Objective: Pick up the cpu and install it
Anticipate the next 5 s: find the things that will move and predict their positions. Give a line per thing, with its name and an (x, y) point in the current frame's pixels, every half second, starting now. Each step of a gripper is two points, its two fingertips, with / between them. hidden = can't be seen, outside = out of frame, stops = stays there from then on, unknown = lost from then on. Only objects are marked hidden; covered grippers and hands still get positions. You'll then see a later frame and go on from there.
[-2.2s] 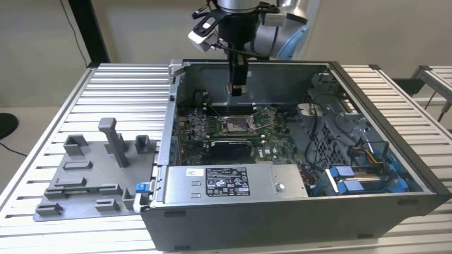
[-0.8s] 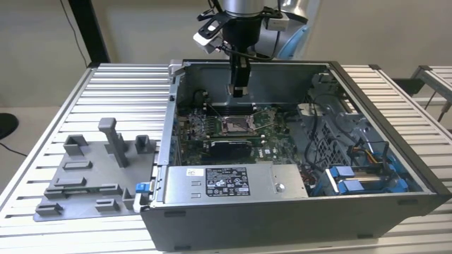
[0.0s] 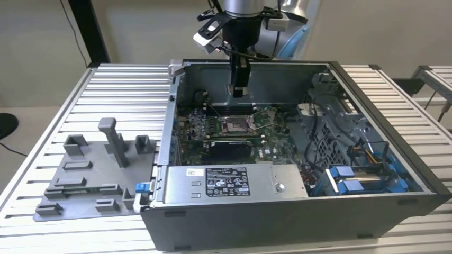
square silver CPU: (238, 90) (238, 91) (237, 92) (237, 95) (238, 97) (239, 99) (239, 101) (239, 103) (239, 105) (239, 108) (239, 111)
gripper: (235, 91)/(235, 91) (235, 92)/(235, 92) (235, 93)/(235, 93) (235, 95)/(235, 95) (235, 97)/(235, 97) (236, 98)/(236, 98) (237, 100)/(237, 100) (238, 103)/(238, 103) (237, 105)/(237, 105) (238, 108)/(238, 108) (237, 110)/(237, 110)

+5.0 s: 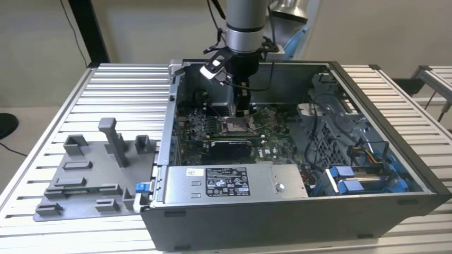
square silver CPU: (239, 111) (239, 113) (238, 115) (238, 117) (238, 119) (238, 120) stops
gripper: (237, 110)/(237, 110) (237, 113)/(237, 113) (237, 116)/(237, 116) (237, 118)/(237, 118) (237, 120)/(237, 120) (236, 122)/(236, 122) stops

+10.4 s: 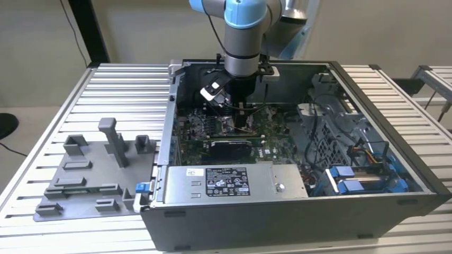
gripper: (235, 126)/(235, 126) (235, 126)/(235, 126) (238, 134)/(234, 112) (238, 129)/(234, 108) (239, 122)/(235, 101) (239, 121)/(235, 100) (239, 121)/(235, 100) (239, 121)/(235, 100) (239, 121)/(235, 100) (240, 119)/(236, 98) (240, 115)/(236, 94)

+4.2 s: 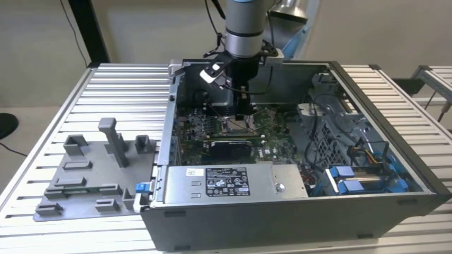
gripper: (239, 121)/(235, 100) (240, 118)/(236, 97) (241, 113)/(236, 92) (242, 107)/(237, 86) (242, 106)/(237, 86) (239, 100)/(239, 100) (239, 100)/(239, 100) (239, 100)/(239, 100) (239, 100)/(239, 100) (244, 100)/(244, 100) (253, 101)/(253, 101)

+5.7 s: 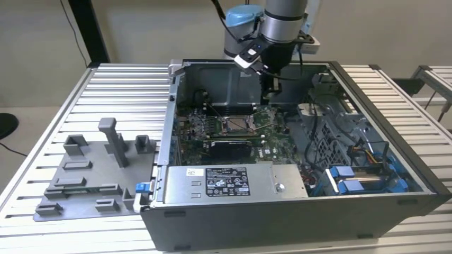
gripper: (263, 104)/(263, 104) (271, 105)/(271, 105) (279, 106)/(279, 106) (282, 106)/(282, 106) (282, 107)/(282, 107) (282, 108)/(282, 108) (281, 110)/(281, 110) (280, 111)/(280, 111) (280, 113)/(280, 113) (279, 115)/(279, 115) (278, 117)/(278, 117)

